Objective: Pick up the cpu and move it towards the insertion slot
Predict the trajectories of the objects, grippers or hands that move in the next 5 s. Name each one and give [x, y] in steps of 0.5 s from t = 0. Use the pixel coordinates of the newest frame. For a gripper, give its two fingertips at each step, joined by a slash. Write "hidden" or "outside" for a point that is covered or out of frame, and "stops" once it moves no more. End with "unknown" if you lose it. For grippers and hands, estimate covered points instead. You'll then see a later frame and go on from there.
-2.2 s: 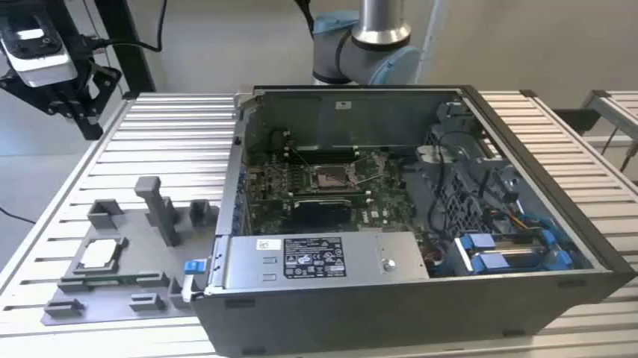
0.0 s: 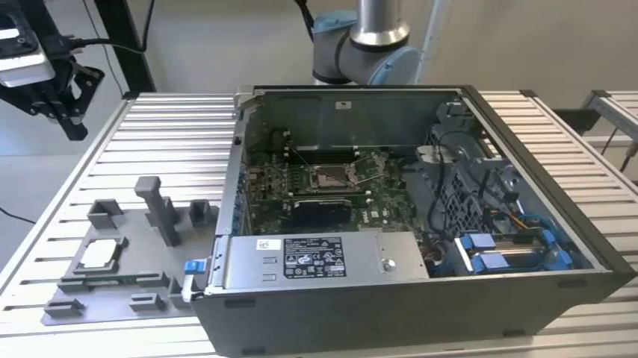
gripper: [75, 130]/[75, 130] [67, 131]/[67, 131] [60, 133]/[60, 133] [52, 139]/[52, 139] [47, 147]/[47, 147] [45, 152]/[45, 152] [45, 152]/[45, 152] [77, 145]/[1, 144] stops

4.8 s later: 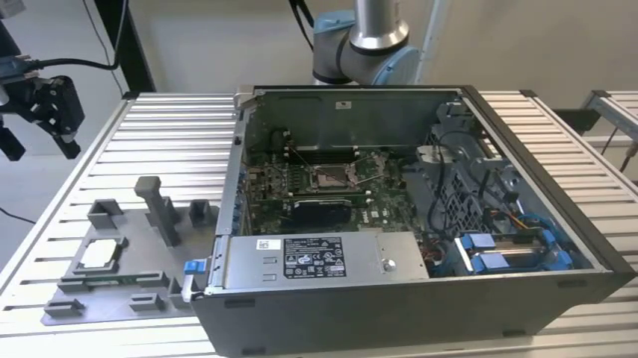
gripper: [77, 144]/[1, 144] [78, 145]/[1, 145] [79, 148]/[4, 148] [80, 150]/[5, 150] [81, 152]/[7, 152] [83, 155]/[9, 155] [85, 160]/[12, 160] [86, 163]/[14, 164] [88, 167]/[15, 167] [89, 170]/[17, 170] [91, 174]/[20, 175]

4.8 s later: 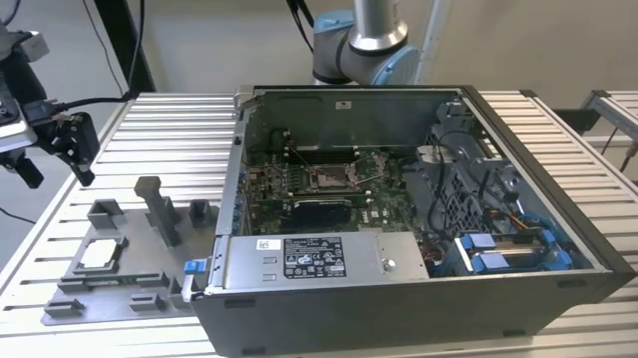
gripper: [90, 172]/[19, 173] [92, 177]/[22, 178] [95, 182]/[26, 183] [97, 187]/[29, 187] [99, 191]/[32, 192] [101, 195]/[35, 197] [104, 200]/[38, 201] [106, 204]/[41, 205] [107, 209]/[43, 211] [108, 214]/[45, 216] [110, 219]/[47, 221]

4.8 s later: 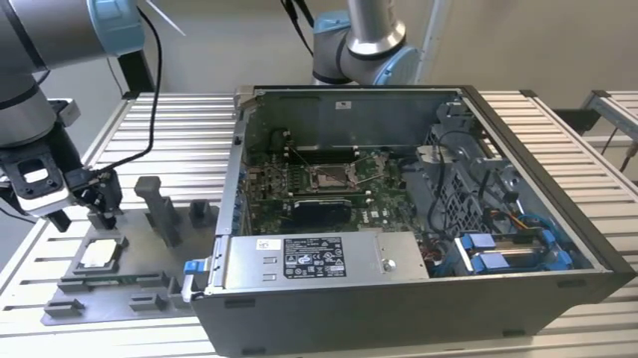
gripper: [109, 217]/[46, 219] [112, 222]/[49, 224] [114, 227]/[52, 228] [114, 231]/[53, 233] [116, 234]/[55, 236] [117, 237]/[56, 240] [117, 240]/[57, 244] stops

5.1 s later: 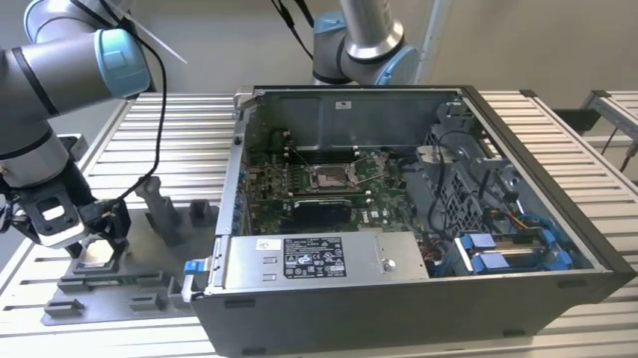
silver square CPU chip: [99, 254] [98, 254] [96, 251] [93, 247] [86, 239] [79, 231] [71, 222] [63, 212] [51, 199] [41, 187] [31, 174]
gripper: [117, 242]/[57, 246] [91, 249]/[91, 249] [91, 249]/[91, 249] [87, 244]/[87, 244] [81, 235]/[81, 235] [75, 226]/[75, 226] [69, 216]/[69, 216] [62, 206]/[62, 206] [54, 195]/[54, 195] [46, 183]/[46, 183] [38, 170]/[38, 170]

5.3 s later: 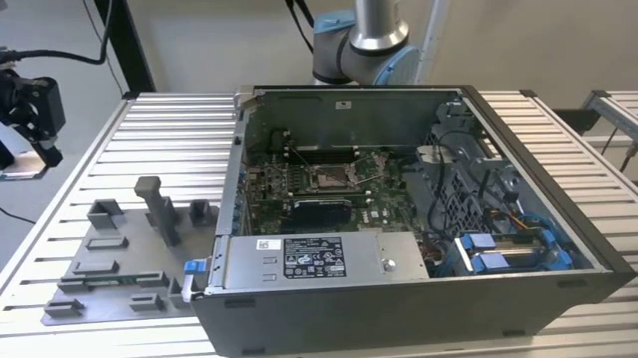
silver square CPU chip: [24, 166] [13, 151] [7, 141] hidden hidden hidden [14, 107] [39, 109] [64, 111] [89, 113] [114, 115]
gripper: [32, 162]/[32, 162] [22, 147]/[22, 147] [12, 132]/[12, 132] [0, 115]/[0, 115] outside outside [21, 104]/[21, 104] [49, 109]/[49, 109] [74, 113]/[74, 113] [97, 114]/[97, 114] [119, 115]/[119, 115]

